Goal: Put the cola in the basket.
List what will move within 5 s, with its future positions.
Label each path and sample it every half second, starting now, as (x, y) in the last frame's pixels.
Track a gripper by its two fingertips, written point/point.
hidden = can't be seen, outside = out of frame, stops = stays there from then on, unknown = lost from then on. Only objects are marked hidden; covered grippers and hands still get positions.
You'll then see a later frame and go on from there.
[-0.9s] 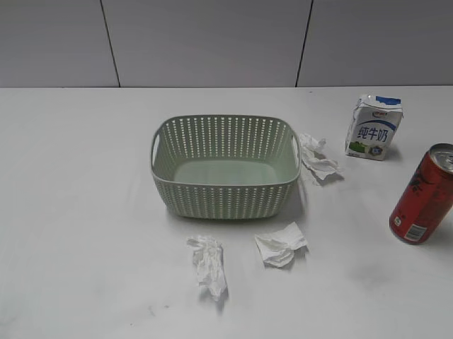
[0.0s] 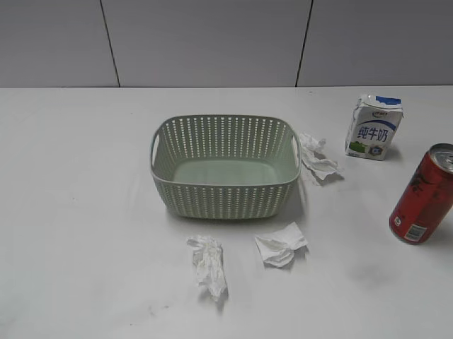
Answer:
red cola can: (426, 194) (426, 194) (426, 194) (425, 193) (402, 125) (299, 76) (227, 120) (225, 151) stops
robot's right gripper: outside outside (426, 166)/outside (415, 191)/outside (410, 132)/(450, 128) (279, 56)/(316, 44) (207, 128)/(237, 115) (210, 155)/(238, 141) (203, 128)/(240, 110) (287, 30)/(330, 15) (449, 58)/outside

